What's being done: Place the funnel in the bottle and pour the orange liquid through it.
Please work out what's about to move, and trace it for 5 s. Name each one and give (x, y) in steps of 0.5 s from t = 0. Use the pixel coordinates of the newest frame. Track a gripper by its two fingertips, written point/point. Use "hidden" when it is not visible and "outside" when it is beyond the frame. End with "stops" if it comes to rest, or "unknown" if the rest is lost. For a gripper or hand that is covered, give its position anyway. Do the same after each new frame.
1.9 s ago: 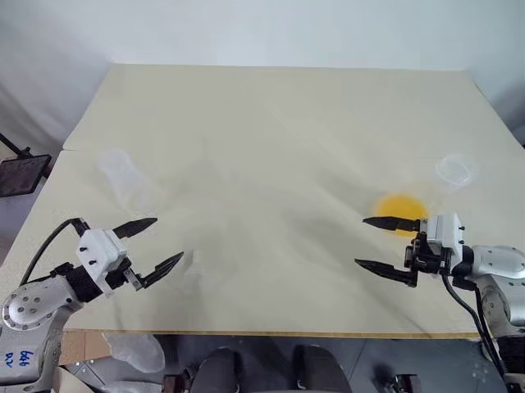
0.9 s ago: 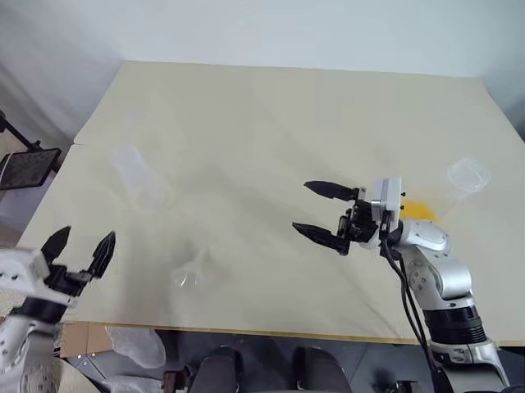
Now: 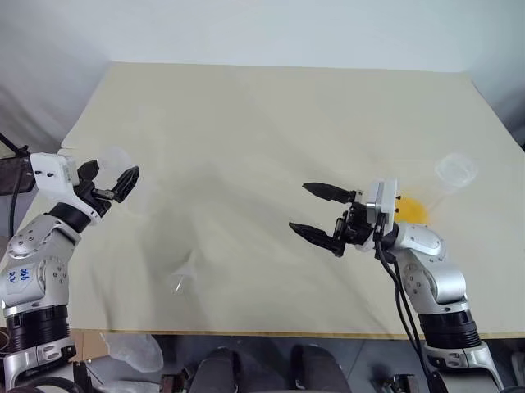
small translucent plastic flask: (127, 180) (127, 170) (232, 184) (317, 195) (323, 190) (312, 191) stops
clear plastic funnel: (183, 277) (203, 274) hidden hidden (192, 274) (169, 269) (180, 272) (192, 273) (185, 273) (174, 266) (202, 180)
left gripper: (97, 160)/(138, 166) (105, 150)/(138, 153) (228, 161)/(247, 177) (326, 171)/(336, 197) (303, 165)/(311, 199) (246, 150)/(260, 186) (111, 228)/(146, 248) (132, 251)/(165, 271) (160, 258)/(182, 277) (171, 257)/(179, 266) (203, 171)/(208, 177)
right gripper: (302, 185)/(289, 223) (305, 188)/(290, 224) (362, 207)/(335, 239) (409, 223)/(372, 251) (392, 210)/(358, 239) (367, 201)/(339, 234) (305, 213)/(299, 259) (300, 219)/(297, 265) (303, 222)/(299, 266) (312, 220)/(305, 262) (375, 196)/(347, 224)

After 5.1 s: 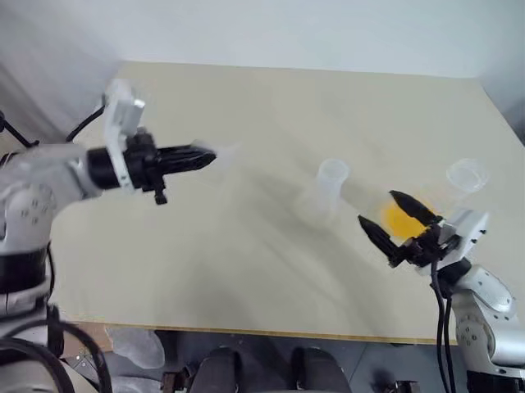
clear plastic funnel: (209, 160) (281, 136) (301, 159) (311, 160) (323, 157) (325, 158) (329, 159) (324, 158) stops
left gripper: (212, 150)/(217, 156) (283, 131)/(287, 134) (301, 156)/(304, 160) (314, 153)/(317, 158) (326, 136)/(333, 145) (259, 129)/(270, 158) (208, 202)/(223, 236) (244, 205)/(257, 242) (245, 205)/(259, 243) stops
right gripper: (390, 191)/(358, 215) (431, 205)/(389, 220) (422, 203)/(379, 219) (417, 203)/(373, 219) (414, 201)/(370, 217) (412, 194)/(370, 212) (442, 199)/(400, 216) (510, 239)/(461, 247) (486, 209)/(439, 214) (462, 178)/(417, 182) (448, 163)/(410, 164)

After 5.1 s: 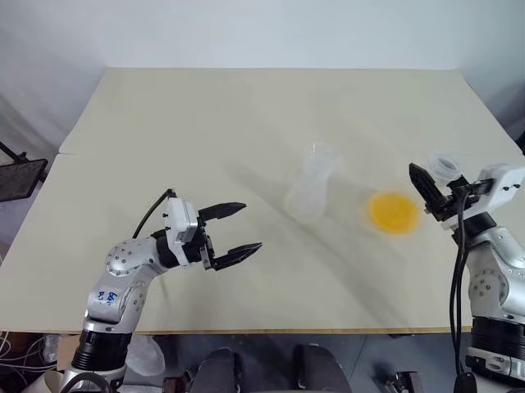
large clear plastic bottle: (415, 192) (407, 143) (397, 109) (396, 105) (392, 103) (389, 102) (391, 99) (393, 97) stops
left gripper: (247, 205)/(262, 243) (244, 187)/(263, 221) (251, 188)/(270, 223) (251, 186)/(271, 221) (250, 185)/(271, 220) stops
right gripper: (447, 161)/(410, 163) (413, 105)/(377, 130) (362, 90)/(344, 131) (354, 92)/(341, 133) (347, 96)/(338, 137) (341, 100)/(336, 140) stops

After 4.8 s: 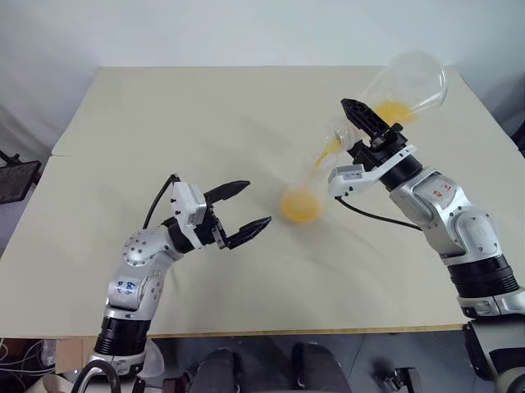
large clear plastic bottle: (395, 96) (397, 93) (399, 90) (400, 90) (399, 87) (401, 86) (403, 84) (419, 96) (433, 138) (415, 190) (406, 203)
right gripper: (341, 100)/(338, 139) (341, 98)/(339, 137) (341, 97)/(340, 136) (343, 98)/(341, 137) (341, 96)/(341, 135) (342, 95)/(342, 135) (344, 95)/(344, 134) (380, 84)/(363, 125) (443, 95)/(404, 118) (448, 152)/(410, 157) (470, 145)/(429, 152)

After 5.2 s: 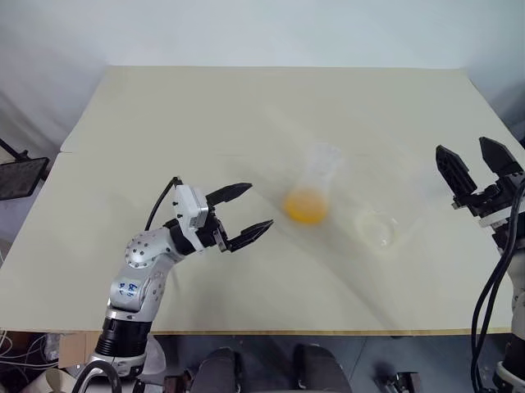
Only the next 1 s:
left gripper: (253, 184)/(273, 220) (249, 181)/(270, 217) (221, 205)/(236, 242)
right gripper: (481, 137)/(438, 145) (483, 105)/(441, 119) (395, 184)/(377, 228)

